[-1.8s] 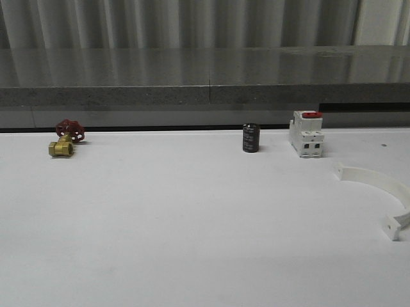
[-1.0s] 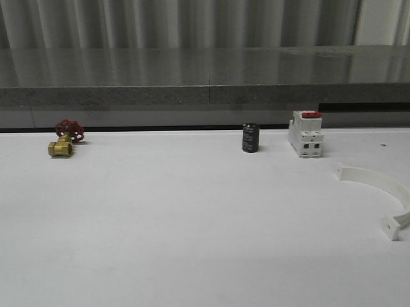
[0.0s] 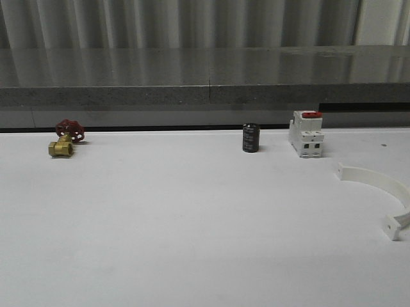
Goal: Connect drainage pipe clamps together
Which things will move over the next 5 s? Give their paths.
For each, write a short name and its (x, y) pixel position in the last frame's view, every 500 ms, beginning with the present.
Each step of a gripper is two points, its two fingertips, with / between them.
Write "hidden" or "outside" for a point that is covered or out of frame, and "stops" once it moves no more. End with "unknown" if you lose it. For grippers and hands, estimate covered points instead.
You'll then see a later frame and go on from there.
white half-ring pipe clamp: hidden hidden hidden hidden hidden hidden hidden hidden (98, 140) (141, 160) (151, 177)
robot's left gripper: outside outside outside outside outside outside outside outside (76, 139)/(88, 139) (130, 170)/(141, 170) (135, 189)/(146, 189)

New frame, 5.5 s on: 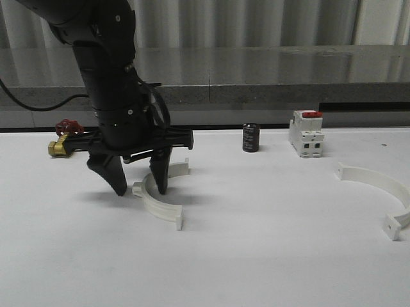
robot's left gripper: (127, 195)/(160, 196) (114, 136)/(153, 140) (1, 32)/(44, 35) outside outside stops
robot's right gripper: outside outside outside outside outside outside outside outside outside (394, 185)/outside (391, 206)/outside

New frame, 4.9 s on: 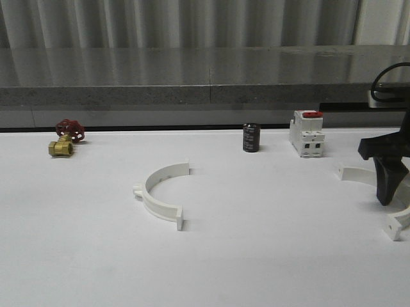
white half-ring pipe clamp: (382, 199) (382, 199) (358, 183) (293, 162) (244, 168) (217, 189) (213, 193) stops
robot's right gripper: (392, 206)/outside (404, 206)/outside (396, 201)/outside (294, 158)/(309, 160) (246, 187)/(261, 188) (229, 190)/(243, 191) (226, 197)/(241, 199) (223, 196)/(237, 198) (209, 194)/(246, 199) (197, 150)/(234, 151) (299, 46)/(338, 45)

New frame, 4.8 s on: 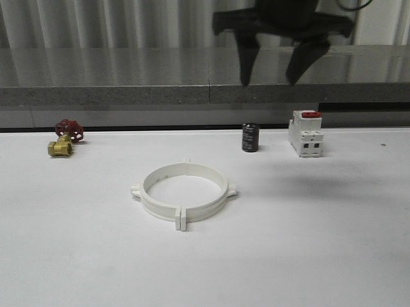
robot's right gripper: (244, 86)/(281, 87) (409, 16)/outside outside stops

